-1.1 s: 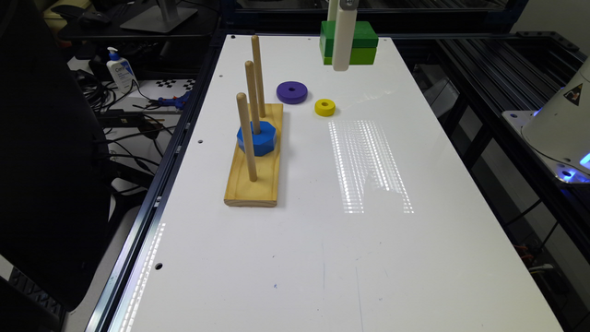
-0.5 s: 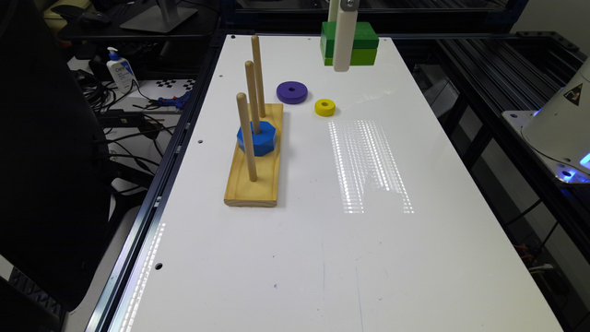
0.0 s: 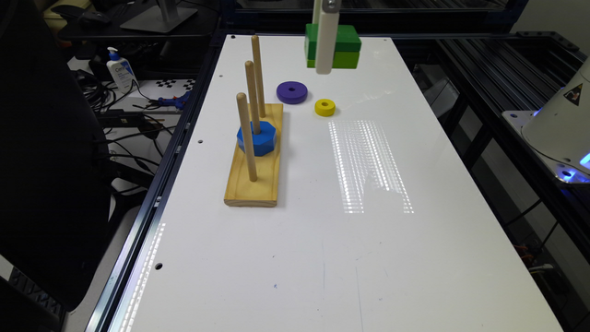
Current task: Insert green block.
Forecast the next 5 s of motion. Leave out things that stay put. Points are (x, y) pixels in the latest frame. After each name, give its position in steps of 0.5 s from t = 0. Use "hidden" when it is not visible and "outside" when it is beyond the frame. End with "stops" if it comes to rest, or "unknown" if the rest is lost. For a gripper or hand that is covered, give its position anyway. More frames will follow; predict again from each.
green block: (333, 46) (322, 48) (304, 49) (274, 53) (251, 56) (253, 62) (254, 71) (254, 81) stops
gripper: (326, 63) (316, 65) (303, 67) (268, 72) (256, 74) (258, 79) (259, 86) (259, 95) stops

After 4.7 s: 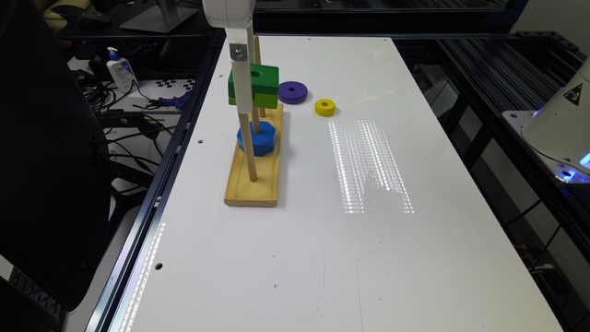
green block: (254, 86) (253, 80) (252, 80) (249, 82) (246, 85) (241, 91) (239, 97) (240, 100) (241, 101) (241, 103) (242, 110)
gripper: (259, 98) (258, 93) (258, 93) (256, 94) (254, 97) (247, 101) (246, 107) (247, 111) (248, 112) (249, 117) (250, 126)

